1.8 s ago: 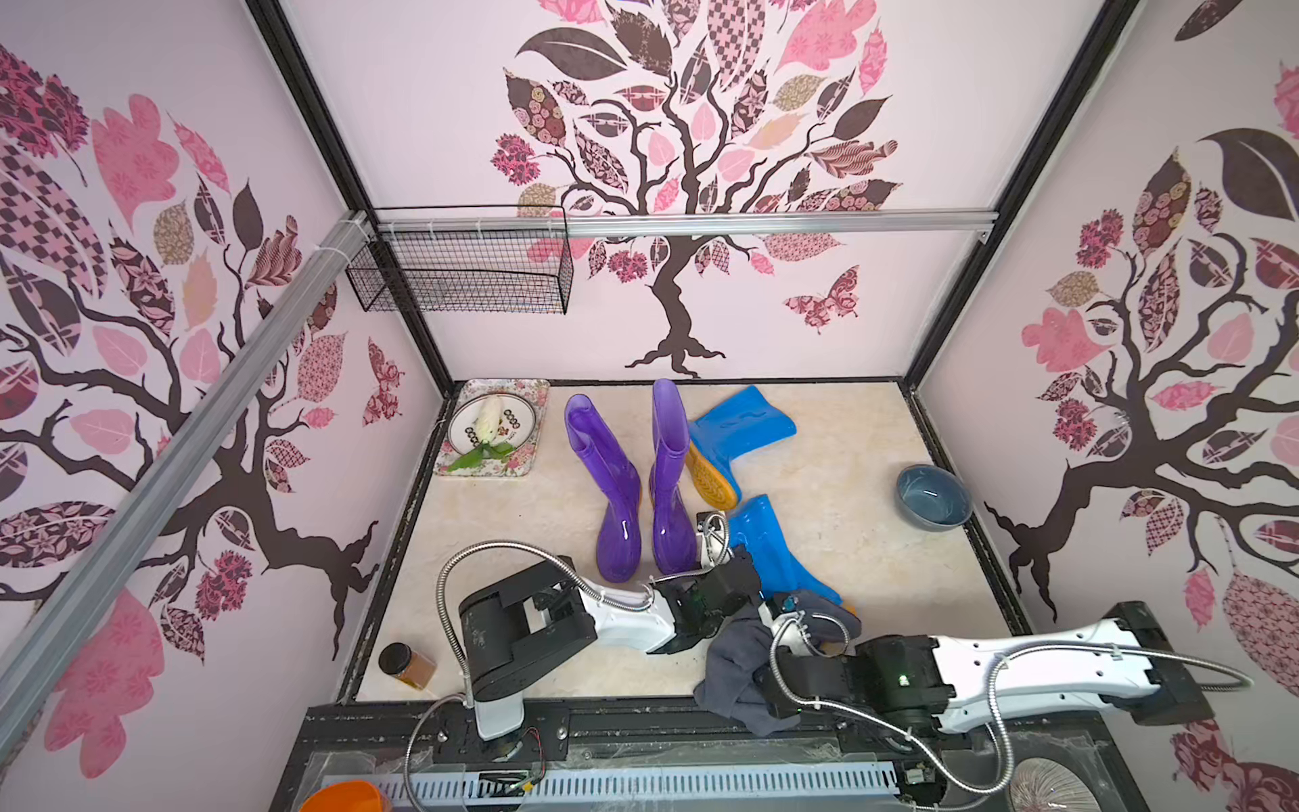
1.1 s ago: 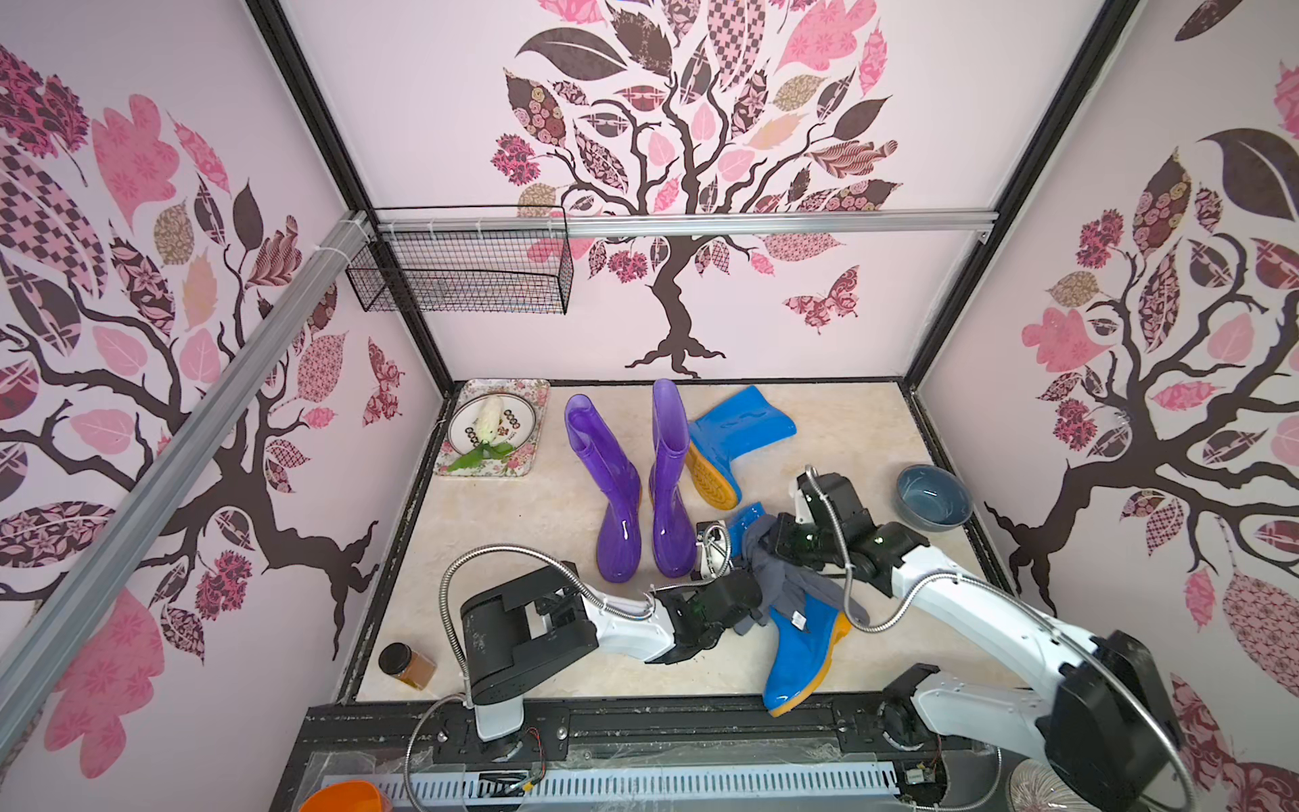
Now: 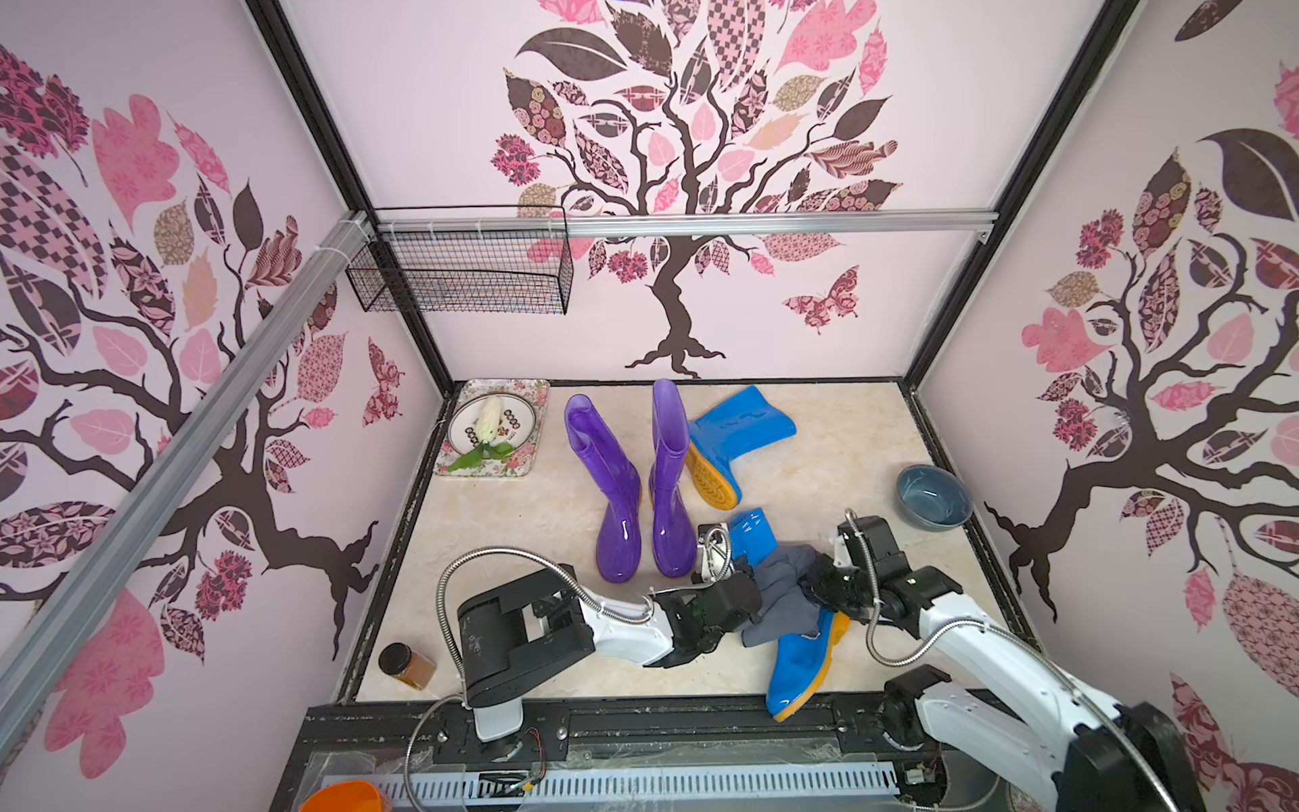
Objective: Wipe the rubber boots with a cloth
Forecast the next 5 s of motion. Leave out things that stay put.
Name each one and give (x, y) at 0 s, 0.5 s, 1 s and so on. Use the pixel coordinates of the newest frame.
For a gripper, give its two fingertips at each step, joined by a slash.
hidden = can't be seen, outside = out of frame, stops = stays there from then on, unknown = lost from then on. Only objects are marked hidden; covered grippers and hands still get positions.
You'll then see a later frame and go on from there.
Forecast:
grey cloth: (786, 593) (771, 550) (798, 583) (775, 548) (892, 562) (1009, 577) (1126, 591) (1111, 608) (1113, 611) (1124, 619) (1126, 621)
blue rubber boot: (787, 609) (790, 607) (794, 607) (794, 609) (800, 580) (807, 551) (814, 522) (819, 486) (812, 456) stops
left gripper: (751, 566)/(767, 587) (751, 568)/(767, 589) (751, 566)/(767, 587) (751, 568)/(767, 589) (773, 543)/(791, 562) (796, 518)/(815, 535) (818, 493)/(838, 507) (816, 453)/(837, 464) (822, 433)/(843, 448) stops
right gripper: (806, 572)/(802, 589) (765, 522)/(765, 538) (826, 568)/(822, 585) (769, 507)/(769, 524) (901, 531)/(909, 541) (1032, 554)/(1049, 559) (1163, 577)/(1189, 577) (1144, 593)/(1167, 592) (1146, 597)/(1168, 595) (1158, 605)/(1180, 603) (1161, 607)/(1183, 605)

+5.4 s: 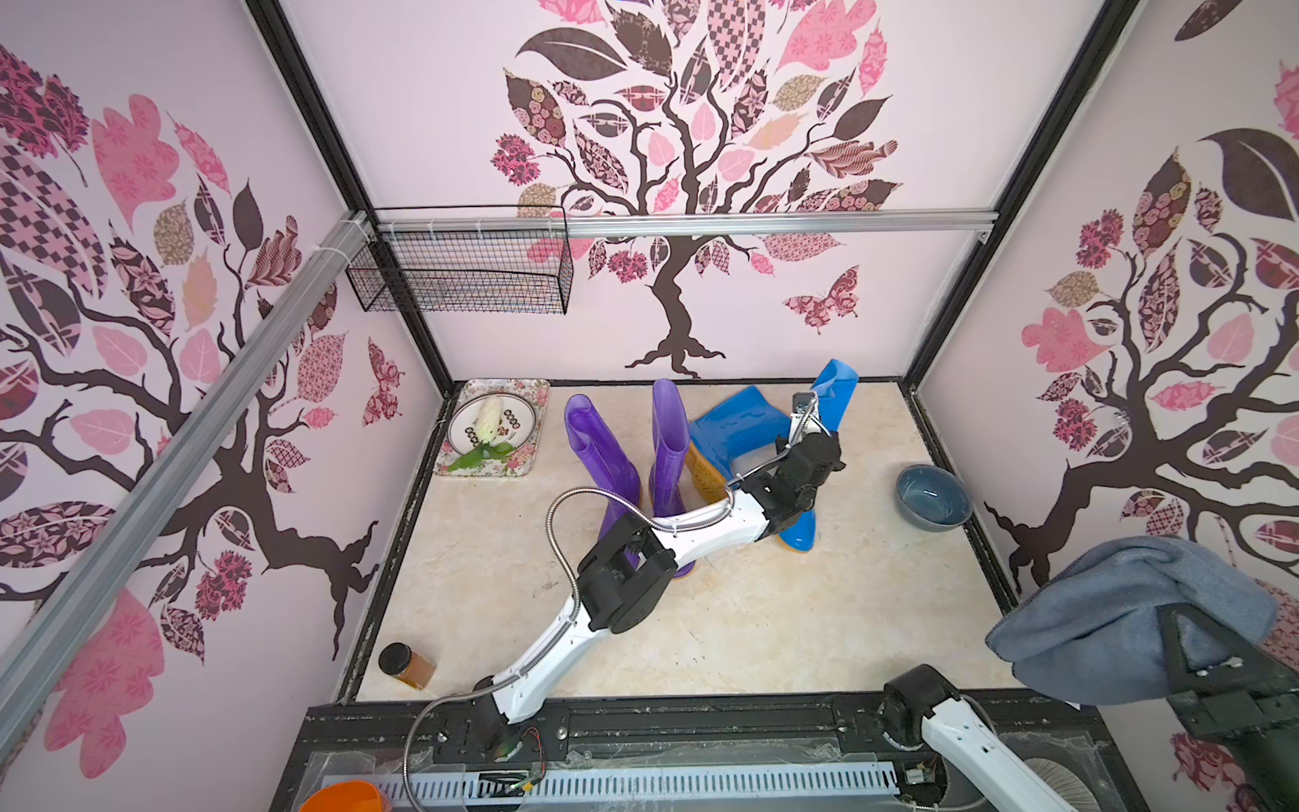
grey cloth: (1126, 621) (1118, 620) (1087, 616) (1055, 615) (1040, 617) (1025, 612) (1011, 607) (1004, 607) (996, 611) (988, 615) (985, 613)
blue rubber boot: (733, 441) (733, 441) (733, 441) (733, 441) (733, 441) (733, 439) (741, 438) (777, 432) (788, 398) (800, 363) (843, 273)
left gripper: (812, 434)/(838, 447) (803, 433)/(831, 445) (784, 440)/(813, 460) (760, 460)/(787, 481) (750, 465)/(775, 485) (747, 463)/(770, 481) (743, 455)/(766, 471) (738, 427)/(760, 443) (747, 400)/(770, 416) (755, 374)/(779, 390) (762, 315)/(787, 330)
right gripper: (1161, 607)/(1183, 605) (1149, 607)/(1172, 603) (1117, 601)/(1138, 597) (1086, 599)/(1106, 593) (1070, 599)/(1089, 593) (1052, 594)/(1071, 588) (1035, 589)/(1053, 582) (1026, 589)/(1044, 581) (1018, 592)/(1037, 585) (1011, 595)/(1029, 589) (1004, 593)/(1023, 585)

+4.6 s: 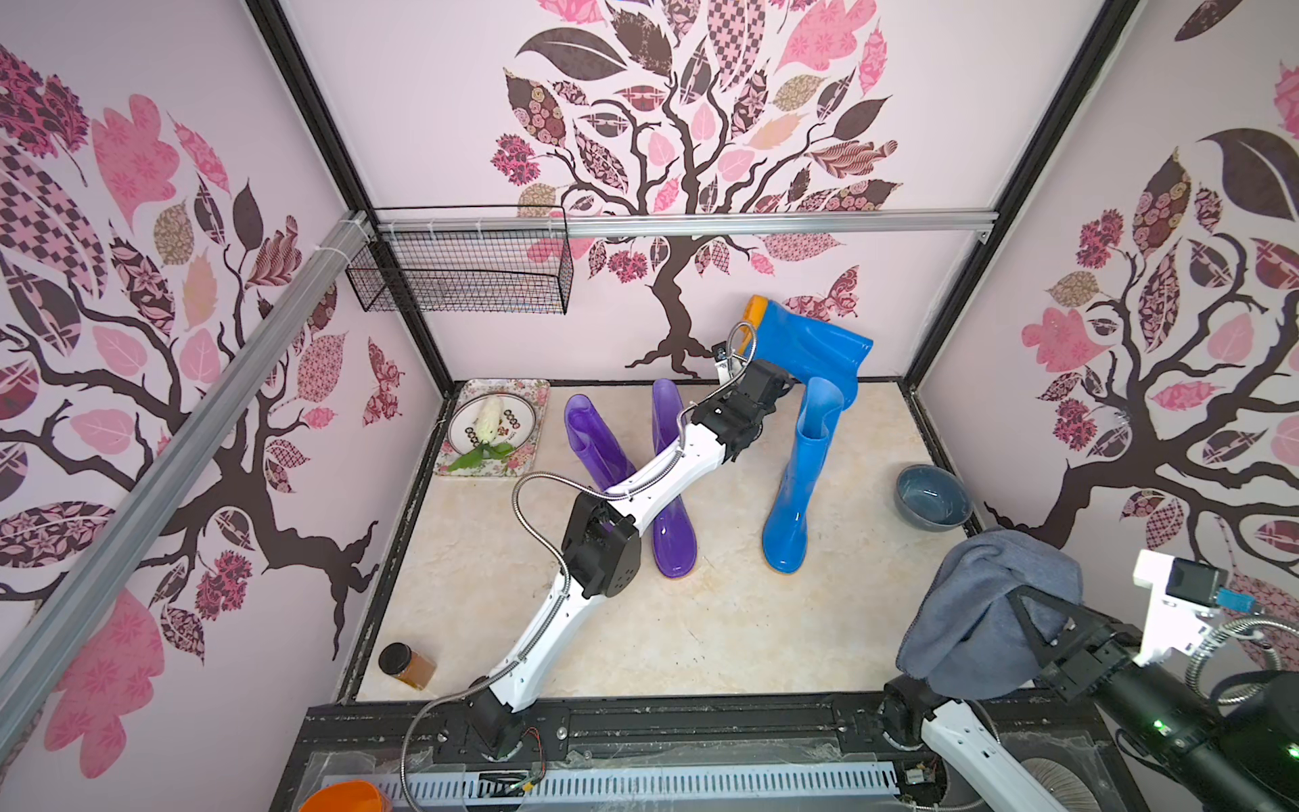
grey cloth: (988, 615) (984, 613) (1031, 593) (1106, 580) (964, 581) (823, 597) (783, 616) (748, 630) (714, 644) (719, 639) (727, 637)
blue rubber boot: (804, 351) (852, 254) (970, 369) (831, 520) (757, 595) (749, 619) (754, 638) stops
left gripper: (759, 365)/(783, 382) (763, 302)/(787, 317) (765, 392)/(790, 410) (699, 514)/(718, 535) (671, 581)/(686, 603) (672, 602)/(686, 625) (673, 616)/(687, 638) (668, 620)/(682, 642) (664, 624)/(678, 646) (658, 625)/(672, 648) (652, 624)/(666, 646)
right gripper: (1011, 595)/(1029, 589) (1003, 593)/(1021, 585) (1055, 577)/(1076, 570) (1129, 563)/(1155, 557) (980, 561)/(999, 552) (830, 574)/(841, 565) (781, 595)/(791, 586) (741, 618)/(746, 605) (700, 641)/(702, 624) (699, 622)/(702, 606) (700, 608)/(706, 594)

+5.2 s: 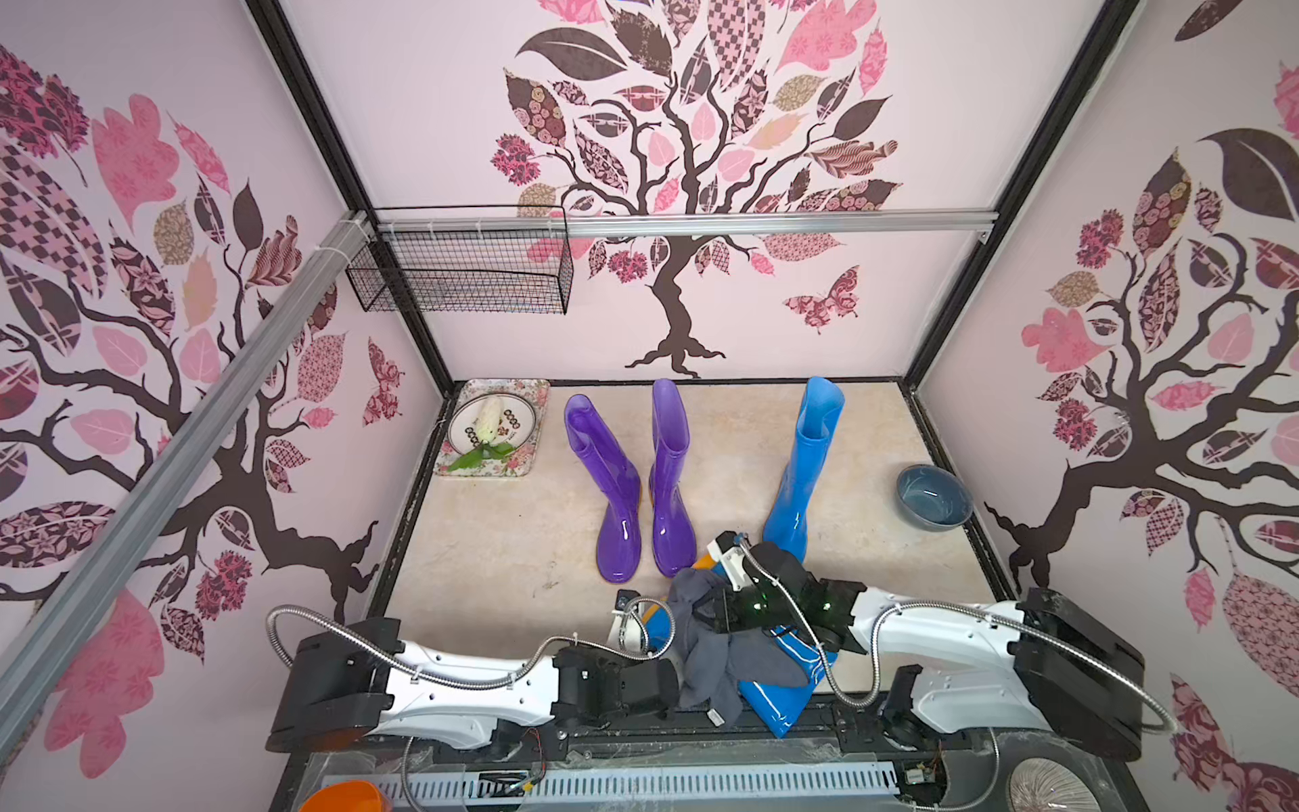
grey cloth: (725, 641) (723, 627) (726, 616) (730, 604) (733, 593) (733, 586) (737, 594) (727, 648) (769, 660) (721, 650) (759, 666)
blue rubber boot: (747, 639) (739, 623) (739, 616) (739, 609) (739, 604) (739, 610) (739, 614) (733, 615) (733, 615) (733, 615) (737, 625)
right gripper: (694, 611)/(700, 597) (686, 603)/(692, 589) (699, 591)/(703, 576) (712, 578)/(714, 563) (722, 566)/(722, 550) (718, 557)/(719, 541) (719, 568)/(722, 551) (741, 644)/(741, 627) (775, 656)/(775, 639) (723, 639)/(725, 623) (761, 652)/(765, 636)

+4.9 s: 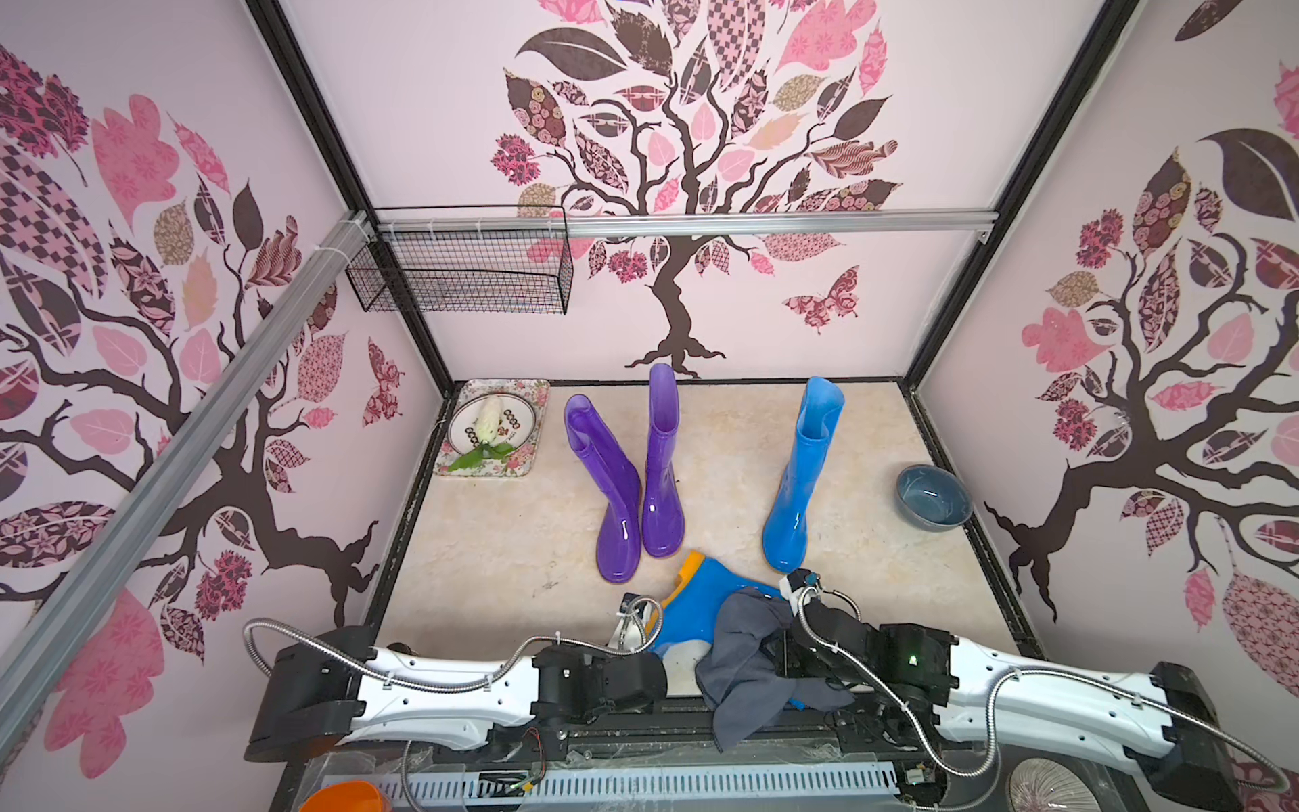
grey cloth: (759, 666) (759, 668) (717, 686) (728, 679) (692, 692) (721, 633) (764, 630) (753, 671) (736, 682) (762, 663) (726, 619)
left gripper: (647, 623)/(662, 646) (638, 640)/(650, 670) (645, 632)/(654, 668) (645, 636)/(653, 668) (644, 638)/(652, 670) (647, 639)/(653, 672) (642, 644)/(649, 676) (629, 645)/(635, 676) (627, 646)/(633, 676) (634, 646)/(640, 676) (637, 645)/(644, 675)
right gripper: (763, 652)/(767, 635) (748, 657)/(752, 641) (701, 693)/(705, 677) (704, 658)/(708, 643) (674, 707)/(678, 691) (713, 620)/(714, 604) (786, 619)/(790, 603) (760, 648)/(761, 632) (747, 674)/(747, 657) (782, 636)/(784, 620) (716, 583)/(716, 567)

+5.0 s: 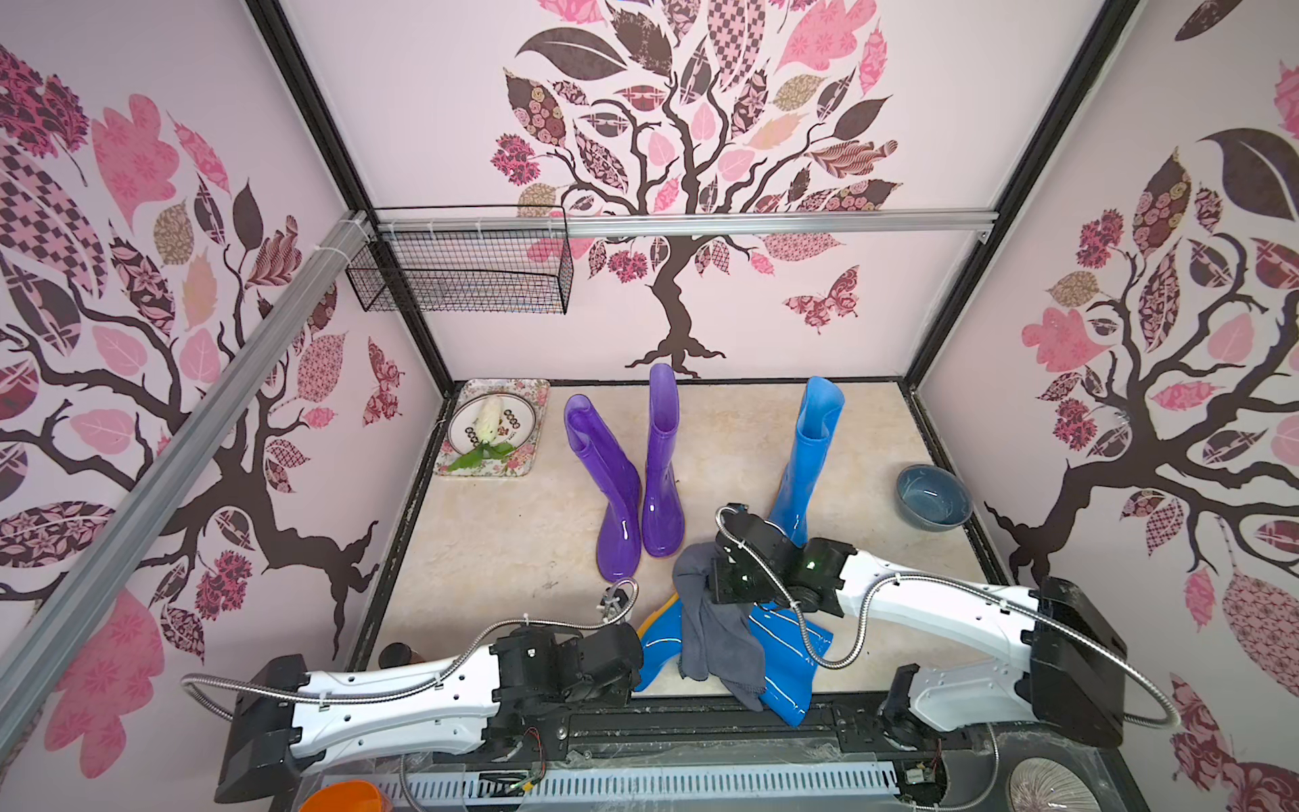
grey cloth: (718, 621) (830, 585) (909, 528) (931, 529) (952, 530) (964, 526) (982, 526) stops
left gripper: (637, 646)/(643, 676) (639, 631)/(647, 664) (717, 635)/(721, 676) (761, 654)/(761, 691) (806, 672)/(802, 706) (820, 668)/(816, 702) (810, 660)/(804, 696) (805, 675)/(795, 708) (802, 686)/(790, 715) (814, 684)/(802, 712) (828, 666)/(818, 692)
right gripper: (708, 585)/(708, 568) (822, 566)/(830, 554) (930, 505)/(944, 497) (952, 507)/(966, 499) (974, 510)/(988, 501) (990, 507)/(1005, 499) (1007, 507)/(1021, 499) stops

